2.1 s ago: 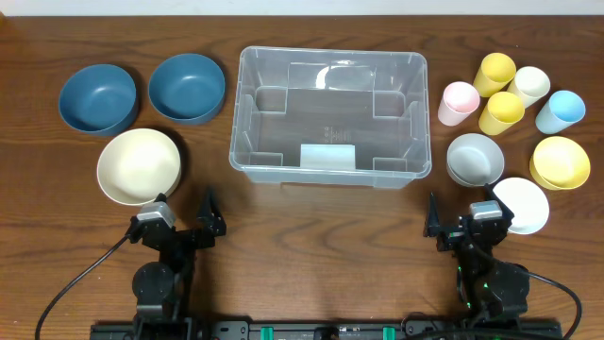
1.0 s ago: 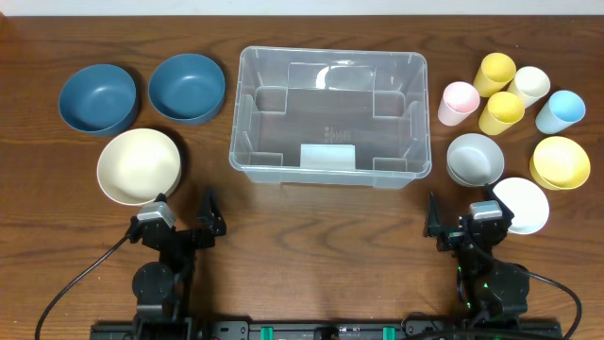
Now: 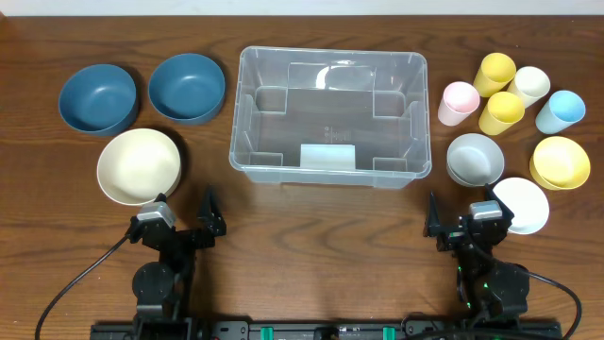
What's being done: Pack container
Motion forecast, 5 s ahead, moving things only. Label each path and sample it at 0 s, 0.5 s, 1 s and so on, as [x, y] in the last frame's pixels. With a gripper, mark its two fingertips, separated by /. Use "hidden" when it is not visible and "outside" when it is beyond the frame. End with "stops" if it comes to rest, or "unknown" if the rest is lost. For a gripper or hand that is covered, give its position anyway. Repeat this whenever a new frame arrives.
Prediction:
robot's right gripper: [430, 194]/[482, 186] [430, 194]/[482, 186] [430, 194]/[482, 186] [430, 194]/[482, 186] [430, 194]/[482, 186] [430, 194]/[482, 186] [438, 189]/[491, 186] [500, 169]/[573, 173] [479, 123]/[550, 118] [529, 127]/[582, 162] [493, 138]/[537, 165]

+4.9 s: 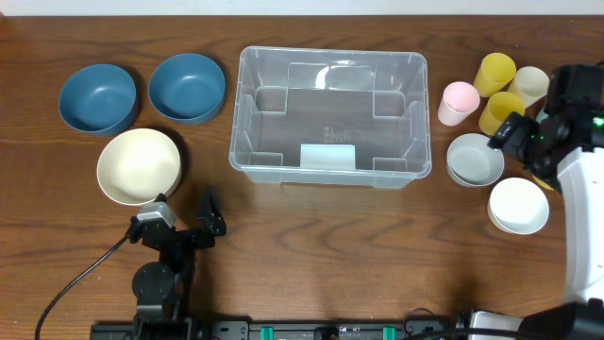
small grey bowl: [475, 160] [475, 160] [475, 160] [475, 160] [473, 159] [466, 155] [466, 151] [466, 154] [486, 147] [469, 133] [428, 116]
robot's right gripper: [502, 141]/[547, 172] [484, 136]/[527, 161] [472, 170]/[511, 196] [478, 136]/[517, 156] [474, 151]/[508, 168] [491, 160]/[496, 163] [492, 162]/[492, 162] [490, 168]/[490, 168] [516, 163]/[516, 163] [491, 117]/[491, 117] [425, 87]/[425, 87]

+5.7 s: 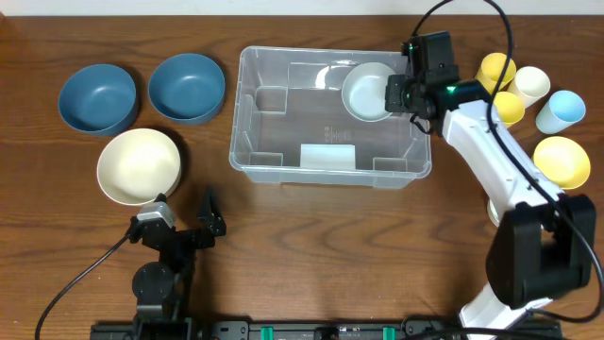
small grey bowl: [371, 92] [371, 94] [373, 98] [377, 102] stops
small white bowl: [518, 205] [518, 205] [518, 205] [518, 205] [518, 205] [518, 205] [518, 205] [518, 205] [515, 203] [496, 200] [476, 154]
robot's right gripper: [399, 91]/[399, 91] [397, 95]/[397, 95] [392, 90]/[400, 91] [382, 92]/[404, 92] [384, 70]/[435, 71] [502, 133]/[556, 167] [518, 187]/[552, 230] [511, 213]/[534, 256] [513, 219]/[522, 238] [514, 224]/[514, 224] [532, 183]/[532, 183]

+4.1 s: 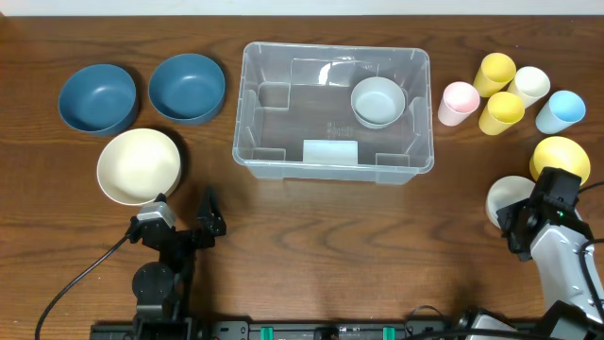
small white bowl: [514, 203] [492, 199] [472, 143] [414, 99] [389, 90] [376, 88] [377, 95] stops
robot's right gripper: [514, 226]/[518, 234] [509, 221]/[509, 221] [545, 155]/[545, 155] [439, 98]/[439, 98] [407, 79]/[407, 79] [402, 91]/[402, 91] [396, 84]/[415, 86] [390, 92]/[413, 94] [528, 115]/[556, 134] [582, 160]/[600, 186] [565, 179]/[578, 203]

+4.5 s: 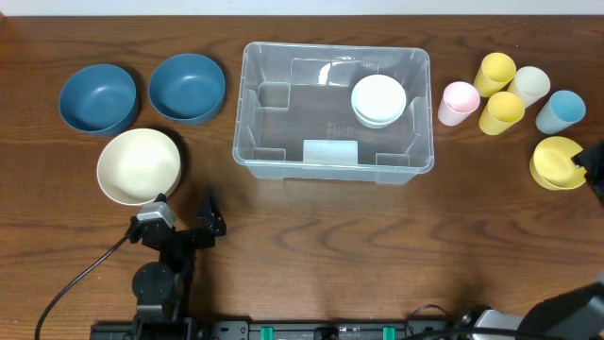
small yellow bowl: [560, 163] [555, 164] [550, 164] [539, 153] [505, 94] [466, 76] [426, 87] [385, 97] stops
clear plastic container: [333, 112] [333, 112] [333, 112] [333, 112] [333, 112] [336, 113] [341, 113] stops
robot's right gripper: [582, 160]/[600, 186] [565, 179]/[578, 203] [566, 182]/[569, 187] [558, 188]/[558, 188] [571, 108]/[571, 108] [435, 72]/[435, 72] [409, 88]/[409, 88] [388, 94]/[415, 101] [370, 72]/[401, 77] [479, 75]/[513, 93] [498, 109]/[524, 130]

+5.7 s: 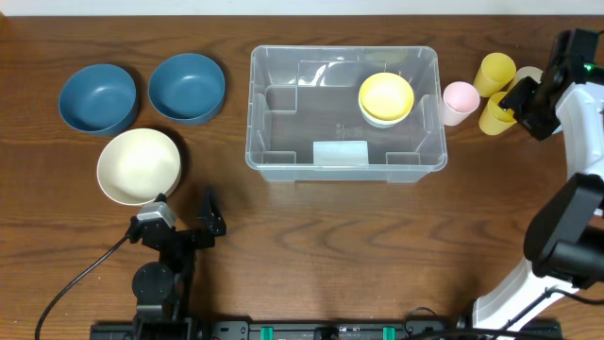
yellow cup: [501, 113] [497, 116] [493, 124] [500, 83] [387, 108] [384, 123] [381, 138] [379, 145] stops
robot's right gripper: [507, 108]/[528, 127] [507, 124]/[511, 128] [509, 133]/[509, 133] [509, 92]/[509, 92] [403, 111]/[403, 111] [389, 133]/[389, 133] [397, 138]/[397, 138] [395, 148]/[397, 148] [379, 145]/[399, 147] [377, 134]/[396, 136] [382, 133]/[400, 135]

